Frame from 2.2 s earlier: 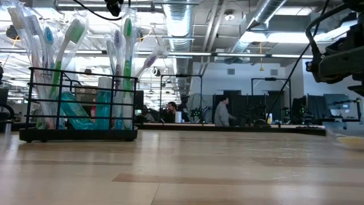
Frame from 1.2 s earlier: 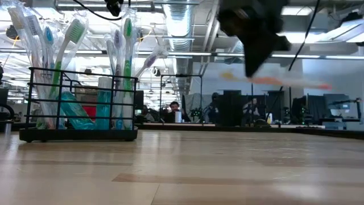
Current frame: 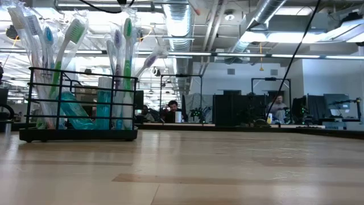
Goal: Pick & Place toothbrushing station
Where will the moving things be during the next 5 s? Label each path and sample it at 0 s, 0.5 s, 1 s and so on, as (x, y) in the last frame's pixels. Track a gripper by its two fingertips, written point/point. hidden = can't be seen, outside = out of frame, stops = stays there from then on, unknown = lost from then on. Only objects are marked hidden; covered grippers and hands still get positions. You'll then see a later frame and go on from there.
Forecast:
wrapped orange toothbrush: (194, 6) (191, 4) (190, 4) (189, 2) (187, 2) (186, 1) (172, 2) (155, 3) (150, 4) (144, 5) (142, 7)
robot's right gripper: outside outside outside outside outside outside outside outside outside/(194, 8) (198, 25)/(198, 33) (218, 41)/(216, 50)

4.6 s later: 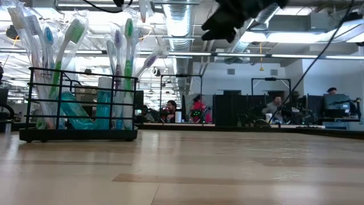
wrapped orange toothbrush: (143, 6) (140, 7) (130, 6) (114, 6) (96, 6) (83, 7) (67, 17) (66, 31) (63, 40) (61, 49) (62, 50)
robot's left gripper: outside outside outside outside outside outside outside (86, 10)/(85, 9) (83, 23)/(82, 23) (74, 30)/(74, 30) (76, 30)/(75, 30)
robot's right gripper: (201, 29)/(201, 38) (220, 43)/(217, 52) stops

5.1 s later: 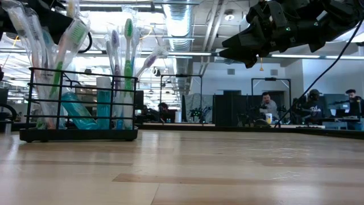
wrapped orange toothbrush: (62, 51) (64, 50) (64, 50) (60, 48) (58, 50) (62, 59) (62, 59) (62, 59) (64, 62) (65, 66) (65, 67)
robot's left gripper: (79, 32)/(78, 31) (82, 28)/(82, 27) (80, 27)/(79, 27) (78, 28)/(76, 27) (77, 30)/(76, 29) (79, 48)/(72, 44) (79, 43)/(73, 40) (81, 39)/(72, 35) (89, 28)/(76, 20) outside (104, 9)/(100, 2)

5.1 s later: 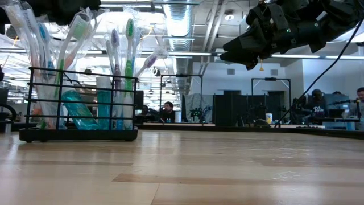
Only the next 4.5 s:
robot's left gripper: (104, 10)/(101, 5) (113, 35)/(113, 32) (111, 79)/(112, 77) (108, 80)/(107, 76) (103, 77)/(103, 75) (103, 76)/(102, 73) (102, 77)/(102, 74) (102, 81)/(100, 78) (103, 78)/(101, 75) (103, 70)/(101, 66)
robot's right gripper: (222, 49)/(219, 57) (222, 49)/(219, 57) (222, 49)/(220, 57) (223, 52)/(221, 61) (237, 60)/(232, 67) (262, 57)/(253, 65) (291, 48)/(278, 58) (297, 43)/(285, 55) (296, 45)/(285, 58) (297, 41)/(285, 55)

